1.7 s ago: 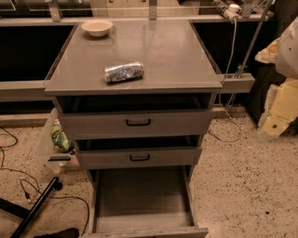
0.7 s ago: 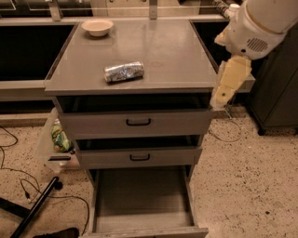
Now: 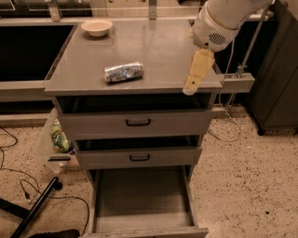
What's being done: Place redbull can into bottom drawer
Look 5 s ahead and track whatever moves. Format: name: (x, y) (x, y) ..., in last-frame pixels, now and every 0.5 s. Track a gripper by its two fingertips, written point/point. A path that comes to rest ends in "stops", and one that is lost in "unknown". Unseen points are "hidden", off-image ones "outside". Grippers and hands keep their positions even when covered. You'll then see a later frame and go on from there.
robot gripper with yellow fingers: (188, 93)/(188, 34) (170, 83)/(164, 30) (160, 80)/(154, 32) (154, 79)/(151, 36) (149, 79)/(146, 37) (145, 80)/(142, 38) (143, 83)/(140, 42) (140, 84)/(136, 45) (137, 83)/(132, 45) (133, 80)/(129, 48) (128, 73)/(127, 57)

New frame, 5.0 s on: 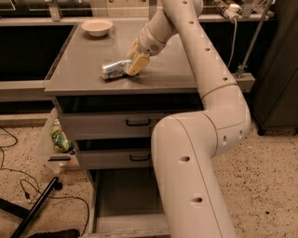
silver Red Bull can: (120, 69) (127, 60) (130, 43) (138, 15) (124, 0) (124, 17) (127, 34) (136, 64) (142, 96) (143, 117) (143, 138)
robot gripper with yellow fingers: (128, 73)/(127, 57) (135, 64)/(135, 49) (138, 48)/(139, 30) (149, 23)/(151, 7) (141, 8)/(144, 0) (138, 32)/(143, 7) (139, 50)/(146, 22) (145, 79)/(153, 55) (149, 109)/(157, 90) (148, 129)/(156, 111) (147, 149)/(156, 132)

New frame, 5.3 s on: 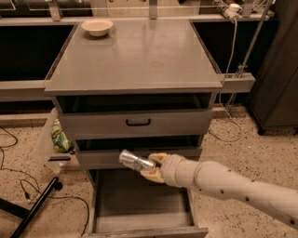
silver Red Bull can: (137, 162) (133, 188) (131, 197) (135, 199) (143, 201) (141, 206) (140, 202) (136, 200) stops
robot gripper with yellow fingers: (141, 172)/(149, 157) (135, 198)/(143, 183) (134, 207)/(142, 192) (137, 208)/(145, 196) (143, 209)/(152, 198) (142, 215)/(150, 205) (141, 210)/(149, 201) (138, 207)/(146, 199) (135, 208)/(142, 199) (135, 208)/(142, 199) (136, 207)/(145, 198)

